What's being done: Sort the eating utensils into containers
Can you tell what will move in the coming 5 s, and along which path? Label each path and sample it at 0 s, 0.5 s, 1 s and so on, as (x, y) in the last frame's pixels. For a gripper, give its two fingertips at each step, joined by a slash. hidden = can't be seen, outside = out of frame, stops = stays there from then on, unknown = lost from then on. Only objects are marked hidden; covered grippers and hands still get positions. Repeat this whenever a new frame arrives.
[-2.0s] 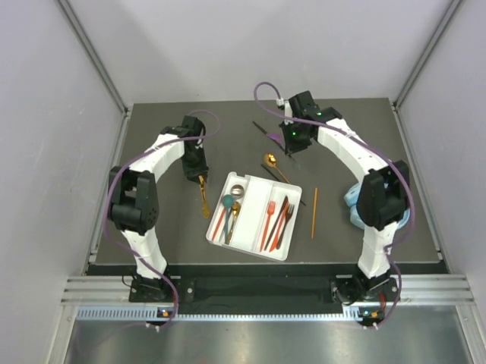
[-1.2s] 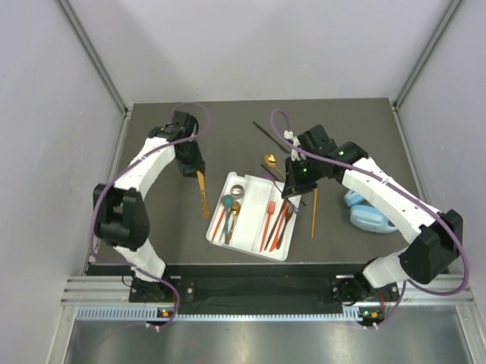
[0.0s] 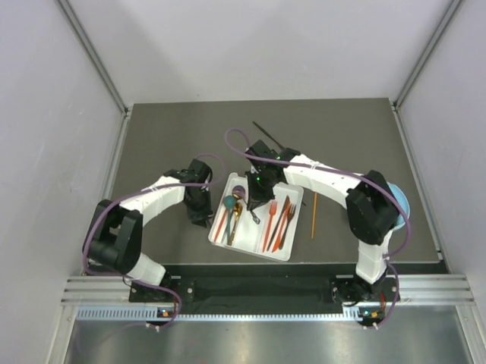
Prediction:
white cutlery tray: (256, 217) (264, 217) (269, 217) (270, 217) (270, 217) (265, 207) (255, 197) (245, 194) (237, 192) stops
iridescent purple spoon: (246, 203) (246, 204) (247, 206) (247, 205) (247, 205) (239, 199) (228, 192) (216, 190) (208, 189) stops
gold knife: hidden hidden (203, 192) (203, 192) (203, 192) (203, 192) (202, 192) (197, 192) (192, 193) stops
robot's left gripper: (208, 226)/(212, 225) (222, 228)/(226, 228) (226, 217)/(230, 217) (226, 204)/(232, 204) (230, 202)/(236, 202) (232, 201)/(232, 201) (215, 193)/(215, 193) (201, 192)/(201, 192) (195, 191)/(195, 191) (190, 191)/(191, 191) (190, 191)/(191, 190)
robot's right gripper: (249, 209)/(249, 209) (246, 209)/(246, 209) (244, 213)/(249, 213) (286, 178)/(299, 180) (293, 200)/(307, 201) (296, 196)/(309, 197) (291, 167)/(303, 167) (288, 165)/(300, 165) (284, 171)/(296, 169) (272, 175)/(283, 173) (274, 173)/(276, 172)

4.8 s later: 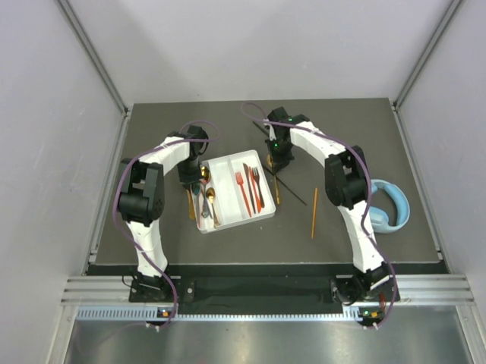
large gold spoon: (274, 176) (276, 176) (276, 166) (248, 160) (227, 175) (207, 190) stops
robot's left gripper: (190, 191)/(191, 190) (190, 191)/(191, 190) (188, 189)/(194, 188) (193, 164)/(199, 161) (168, 147)/(173, 143) (158, 158)/(164, 154) (158, 158)/(164, 154) (166, 161)/(171, 157) (172, 164)/(177, 161) stops
robot's right gripper: (274, 172)/(276, 172) (275, 173)/(275, 173) (275, 163)/(275, 163) (243, 158)/(243, 158) (212, 174)/(212, 174) (203, 186)/(203, 186) (204, 186)/(208, 186) (270, 132)/(276, 132) (285, 167)/(291, 166) (278, 178)/(286, 176) (279, 179)/(282, 178)

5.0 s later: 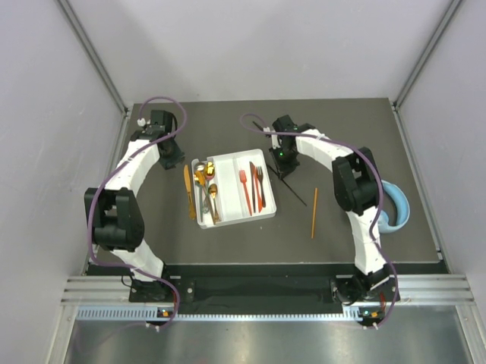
black chopstick: (284, 184) (289, 187) (277, 156) (247, 173) (232, 188) (229, 192) (226, 193) stops
robot's left gripper: (175, 165)/(181, 162) (175, 166)/(180, 162) (174, 167)/(179, 164) (175, 172)/(180, 169) (175, 177)/(179, 175) (174, 178)/(178, 176) (176, 178)/(181, 175) (182, 179)/(187, 177) (186, 183)/(191, 181) stops
robot's right gripper: (280, 178)/(281, 178) (286, 179)/(286, 179) (287, 152)/(287, 152) (242, 166)/(242, 166) (229, 180)/(229, 180) (228, 185)/(228, 185) (226, 181)/(229, 182) (278, 113)/(283, 114) (267, 137)/(275, 137) (269, 140)/(277, 138) (271, 143)/(273, 143)

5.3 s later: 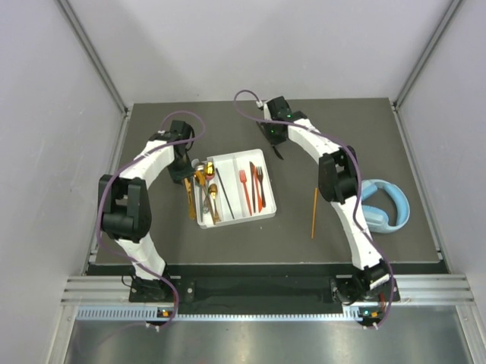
black knife: (270, 141) (287, 170) (295, 175) (297, 173) (293, 175) (292, 178) (288, 161) (265, 161) (254, 182) (254, 190) (254, 191)
robot's right gripper: (272, 146)/(272, 146) (290, 174)/(290, 174) (294, 164)/(294, 164) (286, 169)/(294, 166) (282, 170)/(291, 165) (285, 167)/(285, 167) (287, 162)/(287, 162) (259, 138)/(259, 138) (246, 171)/(247, 171) (249, 180)/(249, 180) (249, 179)/(251, 179)

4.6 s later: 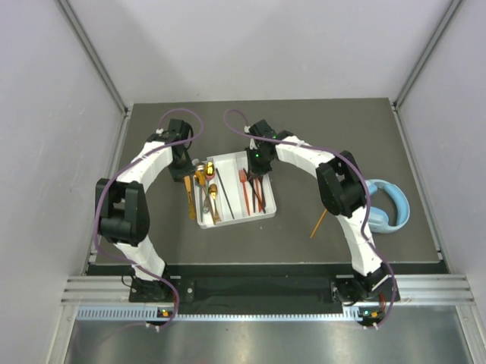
white cutlery tray: (233, 189) (233, 189) (233, 189) (237, 188) (242, 184) (250, 181) stops
iridescent purple spoon: (207, 186) (207, 186) (207, 186) (210, 184) (217, 179) (227, 175) (231, 173) stops
large gold spoon: (206, 193) (206, 193) (206, 193) (209, 192) (215, 188) (224, 182) stops
black chopstick: (225, 193) (225, 193) (225, 193) (228, 193) (234, 189) (242, 184) stops
black knife: (254, 191) (254, 191) (248, 190) (252, 189) (257, 187) (266, 184) stops
orange chopstick: (323, 216) (323, 216) (323, 216) (323, 216) (323, 216) (323, 216) (323, 216) (322, 216) (322, 215) (301, 182) (259, 164)
robot's left gripper: (184, 181)/(190, 178) (189, 186)/(195, 184) (194, 192)/(198, 191) (199, 193)/(199, 193) (205, 187)/(205, 187) (215, 180)/(218, 180) (217, 170)/(222, 170) (210, 157)/(215, 156) (208, 157)/(213, 156) (205, 159)/(210, 158) (195, 163)/(200, 161)
robot's right gripper: (249, 179)/(249, 179) (249, 178)/(253, 178) (248, 151)/(254, 151) (273, 131)/(279, 131) (300, 179)/(309, 180) (313, 205)/(325, 206) (320, 207)/(332, 209) (321, 207)/(329, 208) (325, 208)/(325, 208) (314, 196)/(314, 196) (256, 156)/(257, 156)

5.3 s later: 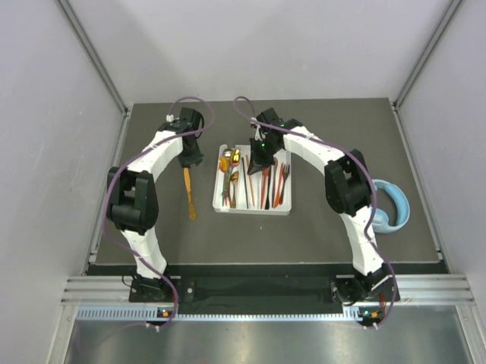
gold knife: (189, 192) (189, 192) (189, 192) (189, 192) (189, 192) (194, 195) (200, 198) stops
robot's left gripper: (190, 166)/(195, 165) (189, 169)/(194, 167) (181, 174)/(189, 171) (181, 193)/(189, 190) (187, 198)/(194, 195) (195, 197)/(195, 197) (203, 202)/(203, 202) (203, 188)/(203, 188) (197, 207)/(203, 205) (203, 207)/(204, 207) (204, 208)/(204, 208)
robot's right gripper: (249, 174)/(249, 174) (250, 179)/(250, 179) (246, 178)/(252, 179) (249, 152)/(256, 153) (261, 147)/(267, 149) (270, 146)/(277, 148) (282, 152)/(288, 154) (290, 153)/(296, 155) (293, 158)/(299, 160) (297, 158)/(303, 160) (302, 160)/(308, 163)

